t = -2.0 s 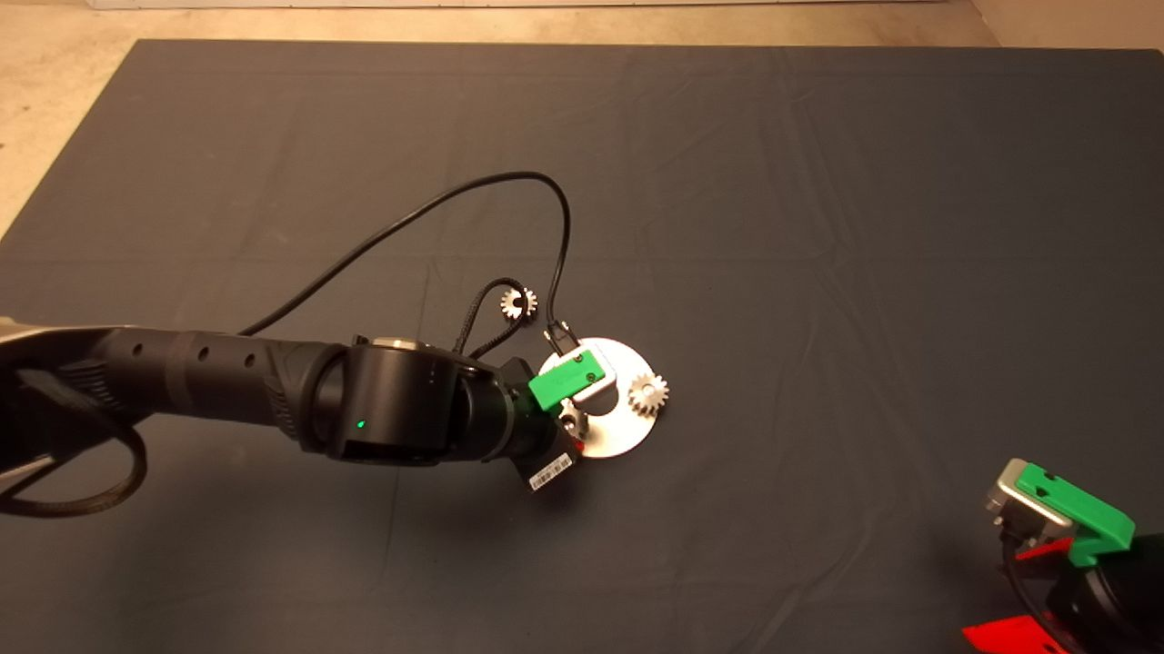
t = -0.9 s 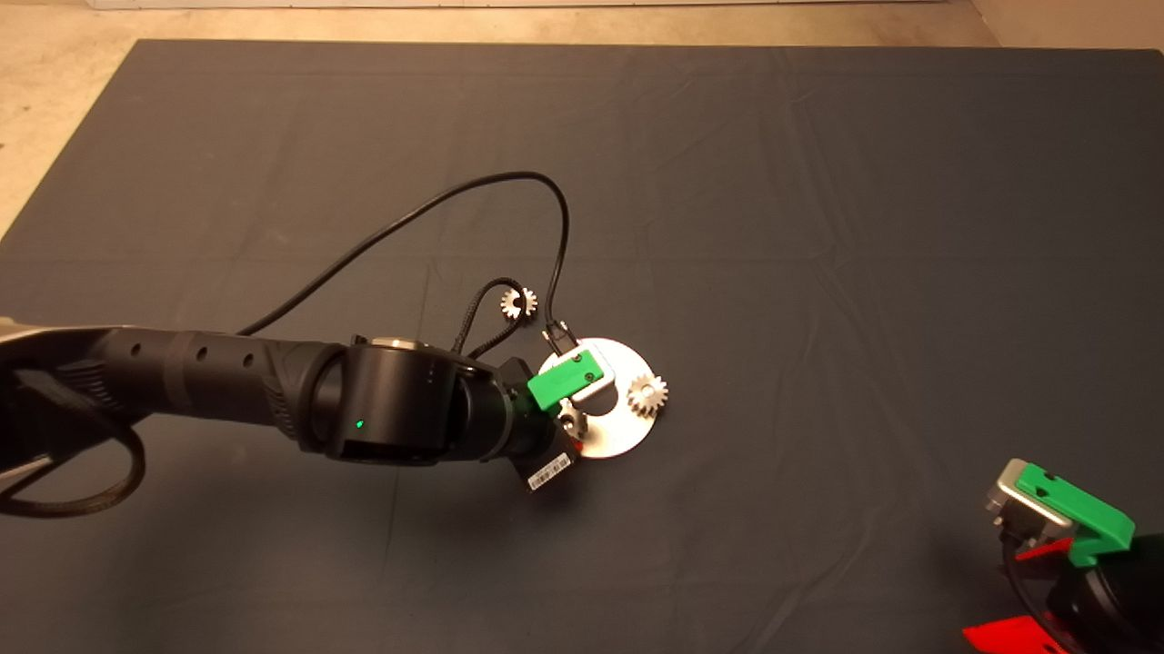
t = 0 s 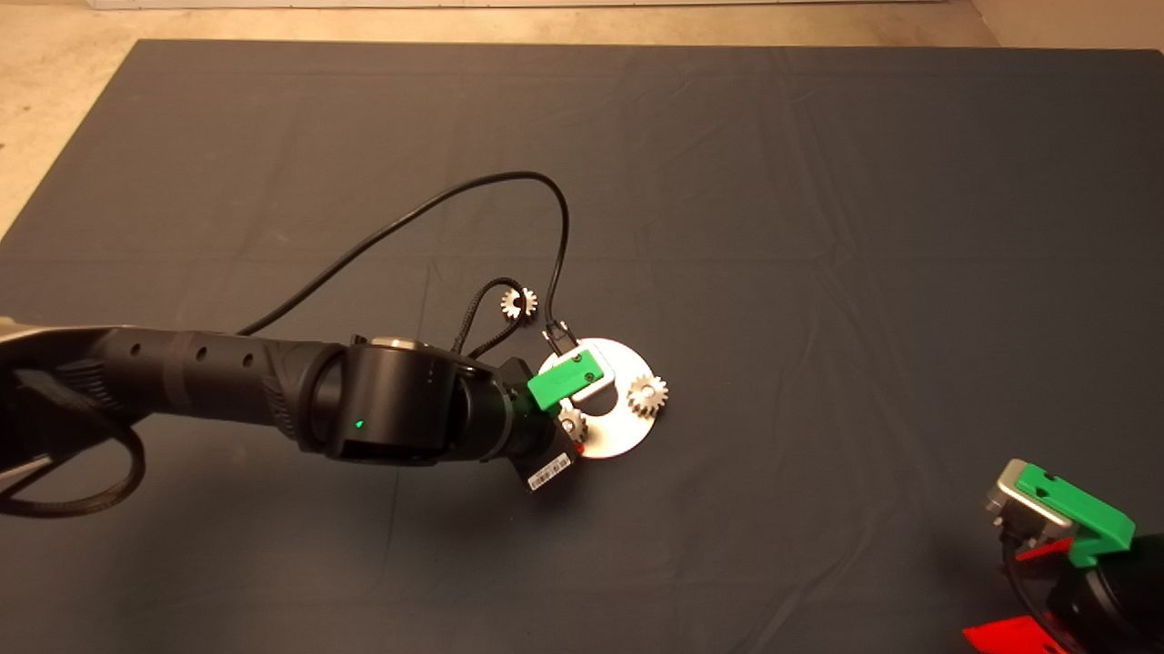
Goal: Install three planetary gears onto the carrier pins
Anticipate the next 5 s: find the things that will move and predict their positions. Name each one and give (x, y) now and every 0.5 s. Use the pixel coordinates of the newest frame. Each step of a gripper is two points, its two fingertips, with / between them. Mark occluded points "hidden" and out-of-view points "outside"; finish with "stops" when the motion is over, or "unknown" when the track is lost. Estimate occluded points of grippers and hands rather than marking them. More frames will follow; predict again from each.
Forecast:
robot's left gripper: (556, 413)/(575, 443) (562, 403)/(587, 444) (526, 333)/(555, 373) (497, 296)/(525, 336) (493, 286)/(522, 324) (492, 284)/(520, 320) (494, 280)/(522, 315) (501, 280)/(527, 313) (502, 282)/(527, 313) (506, 295)/(525, 320) (511, 297)/(527, 317)

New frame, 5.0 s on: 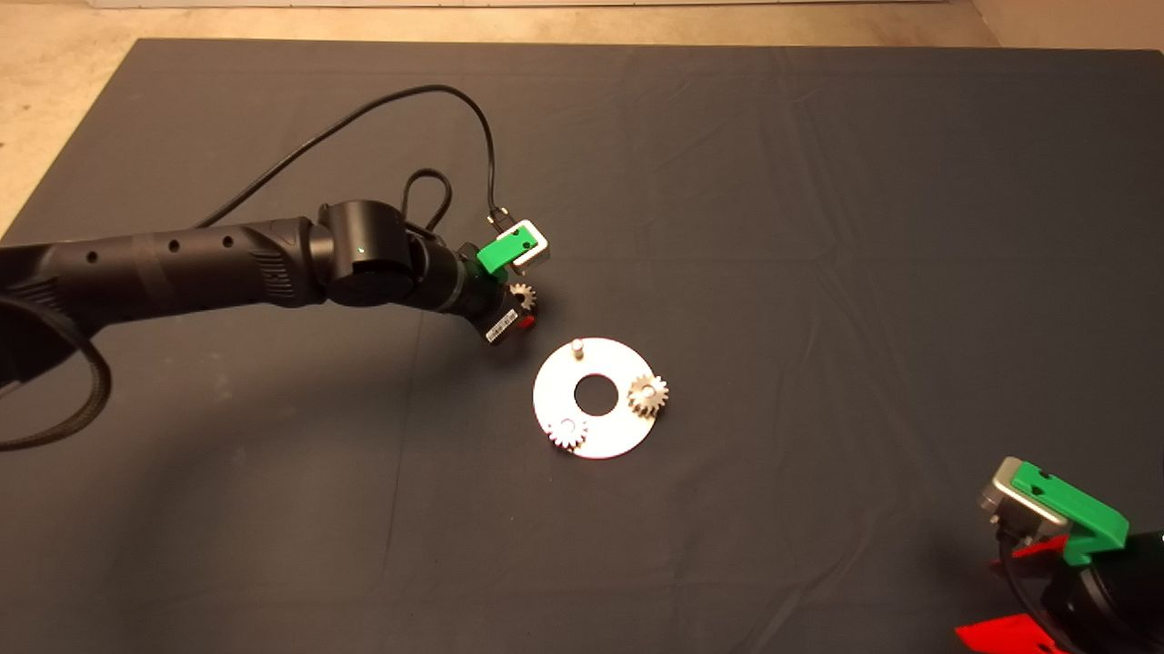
silver planetary gear: (520, 298) (520, 298) (520, 301) (542, 307) (557, 326) (562, 332) (566, 336) (570, 339) (577, 334) stops
robot's left gripper: (511, 297)/(527, 317) (511, 298)/(525, 315) (512, 301)/(524, 315) (536, 308)/(547, 325) (546, 326)/(557, 343) (553, 328)/(564, 345) (549, 325)/(560, 340) (563, 339)/(574, 354) (570, 332)/(581, 346) stops

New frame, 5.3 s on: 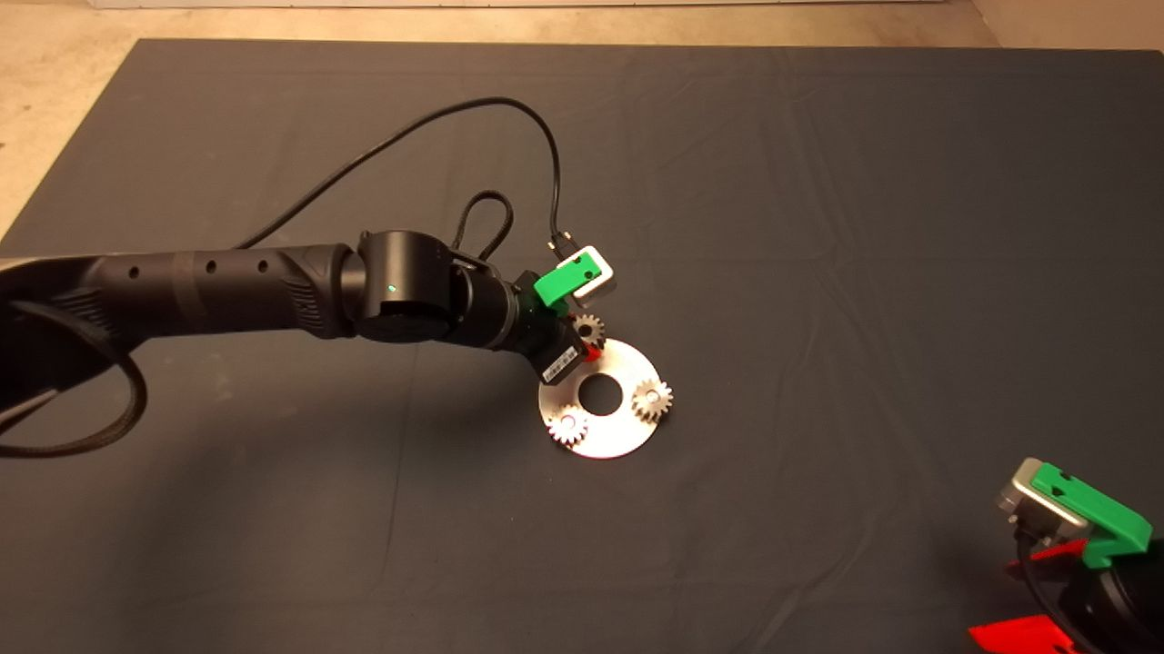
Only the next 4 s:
robot's left gripper: (580, 334)/(591, 349) (576, 338)/(585, 353) (574, 343)/(583, 359) (573, 341)/(584, 360) (574, 337)/(591, 364) (552, 345)/(571, 380) (422, 416)/(449, 461) (335, 516)/(375, 558) (362, 639)/outside
robot's right gripper: (979, 626)/(1009, 572) (976, 625)/(1006, 571) (975, 625)/(1005, 570) (975, 625)/(1005, 570) (975, 625)/(1005, 570) (968, 599)/(998, 545) (858, 565)/(876, 494) (855, 591)/(878, 523) (887, 608)/(924, 551)

